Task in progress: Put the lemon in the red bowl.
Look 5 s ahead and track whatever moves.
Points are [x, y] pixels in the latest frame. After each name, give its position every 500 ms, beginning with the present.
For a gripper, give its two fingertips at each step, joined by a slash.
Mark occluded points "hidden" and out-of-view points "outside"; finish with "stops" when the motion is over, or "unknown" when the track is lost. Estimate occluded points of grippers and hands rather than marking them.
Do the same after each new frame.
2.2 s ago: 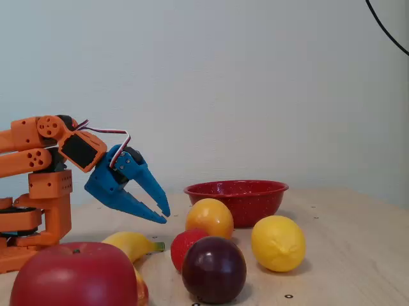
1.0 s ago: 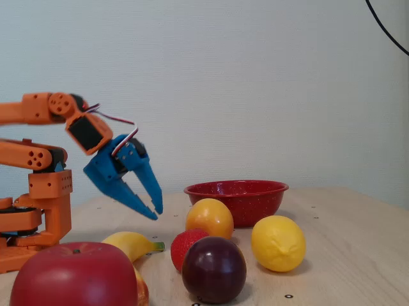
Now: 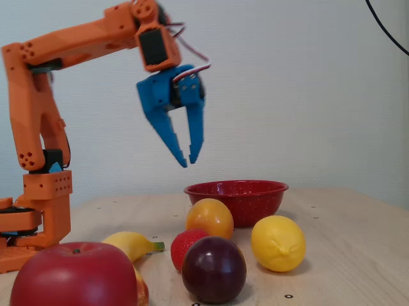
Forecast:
blue robot gripper: [185, 166]/[193, 163] [198, 181]/[244, 175] [206, 208]/[313, 159] [236, 238]/[342, 183] [239, 245]/[342, 196] [242, 252]/[344, 203] [245, 261]/[349, 210] [247, 270]/[353, 217] [248, 271]/[353, 219] [249, 272]/[352, 221] [250, 272]/[349, 229]

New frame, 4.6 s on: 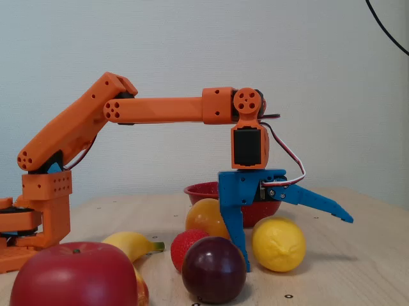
yellow lemon: [279, 244] [279, 244] [279, 244] [280, 244] [273, 243] [267, 184] [244, 110] [233, 122] [228, 159] [234, 191] [248, 199]
blue robot gripper: [249, 272]/[352, 222] [250, 272]/[348, 230] [251, 272]/[339, 242] [254, 270]/[327, 254] [249, 266]/[312, 256] [244, 206]/[307, 192] [229, 134]/[278, 108] [225, 145]/[260, 116] [221, 177]/[251, 151] [217, 196]/[243, 177] [212, 181]/[222, 172]

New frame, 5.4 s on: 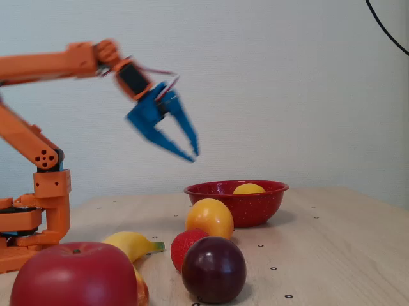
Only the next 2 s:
blue robot gripper: [194, 161]/[197, 156] [178, 203]/[181, 196] [170, 220]/[173, 213] [165, 223]/[169, 216] [164, 224]/[167, 217]

